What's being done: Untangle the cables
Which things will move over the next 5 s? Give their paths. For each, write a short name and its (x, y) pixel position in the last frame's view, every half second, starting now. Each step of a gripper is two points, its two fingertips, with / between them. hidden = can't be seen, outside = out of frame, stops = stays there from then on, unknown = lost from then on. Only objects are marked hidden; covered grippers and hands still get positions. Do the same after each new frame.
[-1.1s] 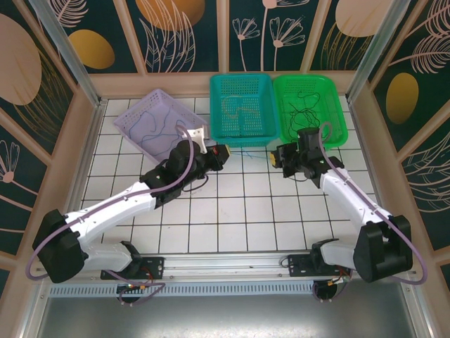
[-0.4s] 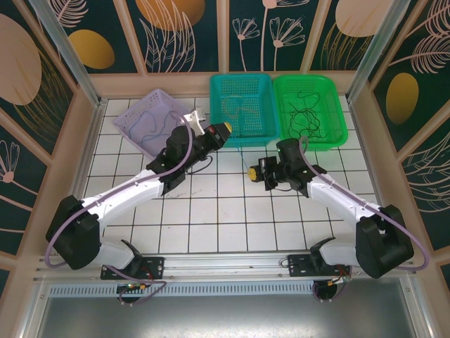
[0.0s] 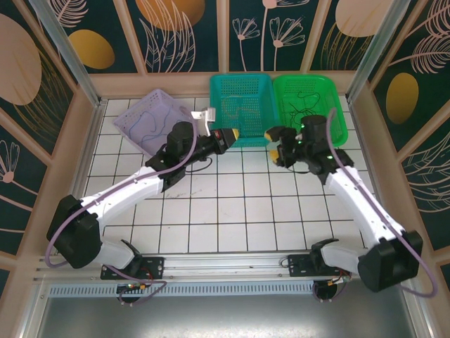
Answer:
thin blue cable: (242, 143) (250, 152) (252, 159) (250, 161) (250, 162) (250, 162) (251, 162) (244, 160) (215, 149) (186, 138) (174, 134)
thin green cable: (240, 137) (243, 139) (243, 139) (244, 141) (244, 138) (244, 130) (242, 124) (238, 115) (239, 118) (240, 121) (240, 122)
robot's left gripper: (237, 131)/(237, 131) (244, 141)/(244, 141) (245, 144)/(245, 144) (246, 147)/(246, 147) (247, 151)/(247, 151) (247, 147)/(247, 147) (248, 147)/(248, 147) (242, 143)/(242, 143) (188, 95)/(188, 95) (164, 105)/(164, 105) (154, 113)/(165, 105)
robot's right gripper: (266, 136)/(270, 152) (255, 134)/(264, 139) (258, 129)/(262, 144) (249, 134)/(246, 152) (247, 132)/(246, 138) (248, 112)/(248, 112) (244, 110)/(244, 110) (242, 88)/(252, 91) (266, 90)/(275, 97) (265, 97)/(274, 107) (265, 103)/(273, 112)

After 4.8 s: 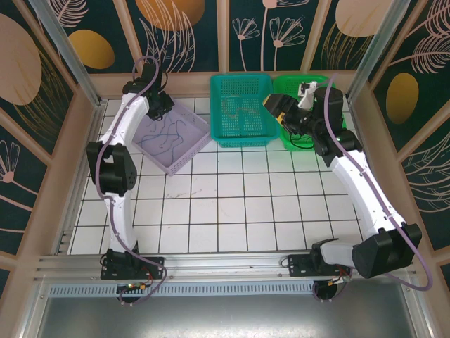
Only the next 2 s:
robot's left gripper: (162, 112)/(164, 110) (148, 110)/(162, 99) (111, 152)/(131, 133) (112, 179)/(137, 170) (115, 156)/(140, 149)
robot's right gripper: (265, 102)/(273, 112) (270, 112)/(281, 123) (314, 141)/(337, 156) (312, 166)/(337, 173) (307, 154)/(330, 159)

